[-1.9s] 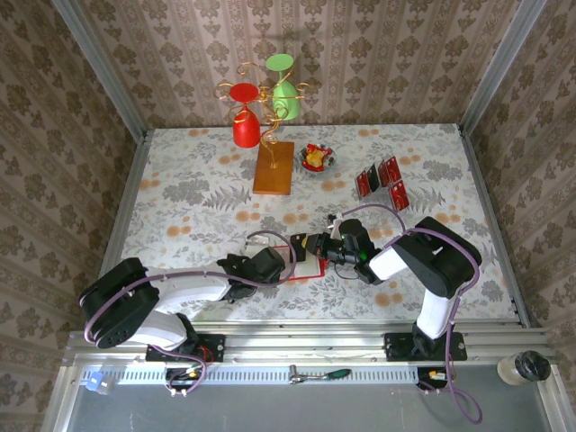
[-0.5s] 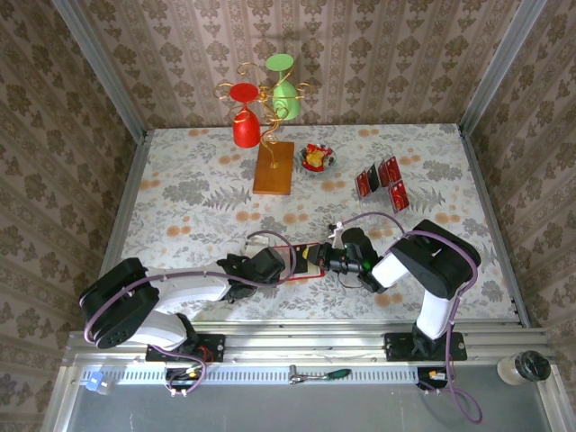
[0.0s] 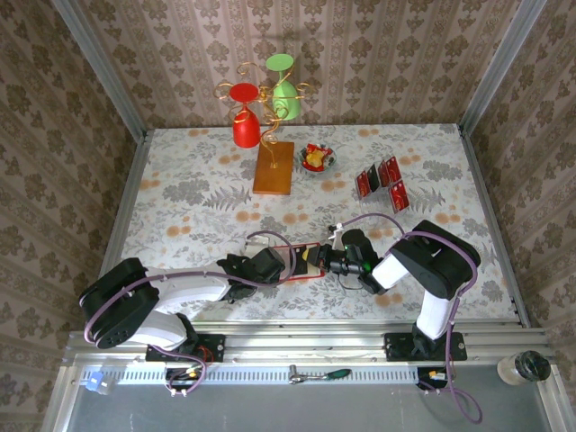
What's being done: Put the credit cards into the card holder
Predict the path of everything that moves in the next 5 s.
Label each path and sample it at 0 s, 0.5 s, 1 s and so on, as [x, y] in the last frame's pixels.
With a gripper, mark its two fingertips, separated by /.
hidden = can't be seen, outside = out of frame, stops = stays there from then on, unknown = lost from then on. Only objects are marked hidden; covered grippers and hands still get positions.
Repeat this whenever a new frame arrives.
black credit card: [301, 260] [301, 261] [299, 261] [298, 261] [296, 261] [292, 262] [288, 263] [286, 264] [285, 264] stops
robot's left gripper: [239, 260]/[271, 266] [239, 260]/[271, 266] [239, 260]/[270, 266] [239, 260]/[270, 266] [239, 260]/[271, 266] [239, 260]/[271, 265] [238, 258]/[270, 263] [229, 258]/[261, 260] [224, 264]/[256, 266] [227, 261]/[259, 264] [229, 260]/[260, 262]
robot's right gripper: [304, 255]/[304, 255] [305, 256]/[305, 256] [303, 256]/[303, 256] [294, 252]/[302, 255] [306, 249]/[307, 249] [301, 256]/[301, 257] [290, 258]/[291, 258] [296, 256]/[297, 256] [294, 261]/[294, 261] [289, 264]/[289, 264] [288, 262]/[289, 262]

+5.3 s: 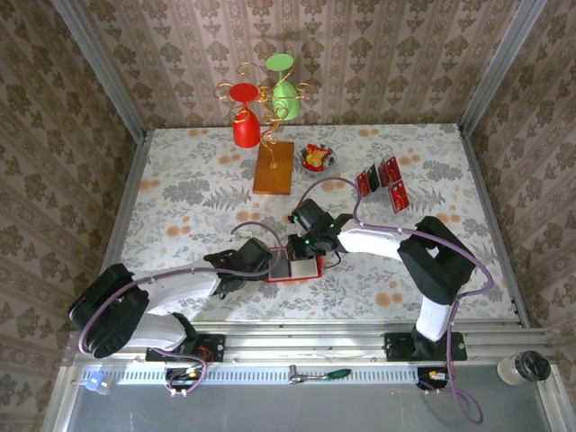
robot's left gripper: [227, 259]/[259, 261] [226, 260]/[257, 262] [227, 258]/[259, 261] [226, 258]/[258, 261] [215, 256]/[248, 256] [219, 258]/[251, 259] [221, 258]/[253, 260] [222, 255]/[254, 257] [229, 247]/[261, 248] [247, 243]/[277, 244] [256, 244]/[285, 245]
robot's right gripper: [290, 254]/[290, 254] [290, 257]/[290, 257] [287, 259]/[288, 259] [283, 259]/[283, 259] [288, 258]/[288, 258] [288, 263]/[288, 263] [287, 268]/[287, 268] [287, 259]/[292, 258] [302, 247]/[315, 245] [321, 250]/[333, 249] [327, 252]/[328, 252]

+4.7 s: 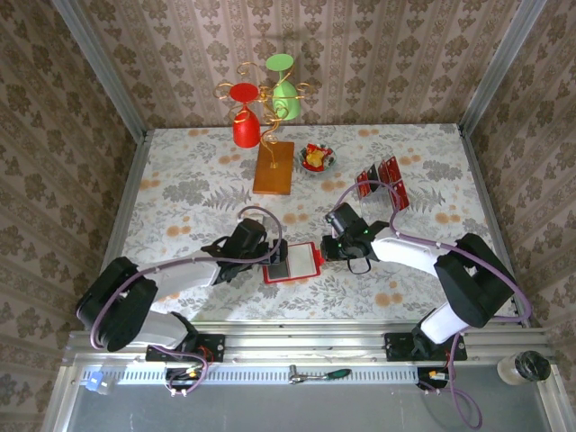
robot's left gripper: [252, 245]/[281, 245] [257, 244]/[286, 244] [258, 246]/[287, 246] [263, 245]/[291, 245] [277, 242]/[303, 241] [293, 243]/[318, 241] [294, 245]/[319, 242] [289, 235]/[313, 230] [244, 217]/[267, 208] [218, 237]/[242, 224] [235, 249]/[262, 242]
robot's right gripper: [325, 251]/[329, 251] [326, 253]/[327, 253] [326, 253]/[326, 253] [326, 253]/[327, 253] [324, 254]/[325, 254] [323, 254]/[325, 254] [331, 241]/[340, 243] [333, 242]/[341, 243] [282, 252]/[289, 251] [268, 257]/[275, 255] [298, 262]/[304, 260]

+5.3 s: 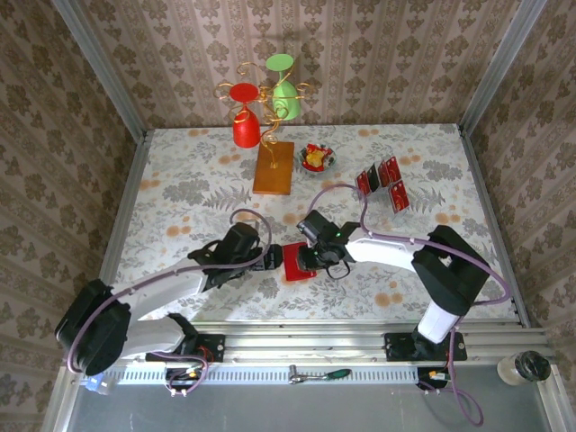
robot's left gripper: [248, 253]/[277, 252] [257, 252]/[287, 255] [257, 256]/[287, 261] stops
robot's right gripper: [303, 263]/[309, 262] [306, 263]/[312, 262] [307, 261]/[312, 261] [320, 243]/[328, 243] [319, 250]/[327, 250] [316, 250]/[324, 250] [312, 249]/[320, 249] [314, 250]/[318, 250] [315, 250]/[315, 250] [305, 251]/[305, 251] [303, 252]/[303, 252]

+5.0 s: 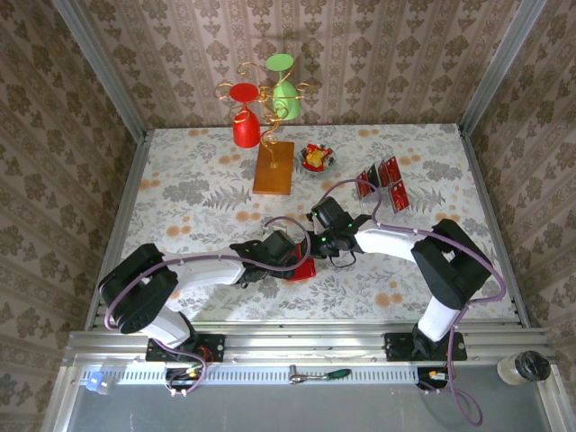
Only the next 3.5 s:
robot's left gripper: [258, 253]/[288, 262] [258, 253]/[288, 262] [258, 253]/[288, 262] [256, 251]/[287, 260] [208, 205]/[243, 204] [164, 212]/[199, 208] [168, 213]/[201, 212] [167, 205]/[199, 203]
robot's right gripper: [302, 253]/[302, 253] [302, 256]/[302, 256] [304, 256]/[304, 256] [300, 253]/[308, 255] [330, 210]/[356, 216] [374, 207]/[407, 208] [391, 206]/[424, 210] [386, 207]/[417, 208]

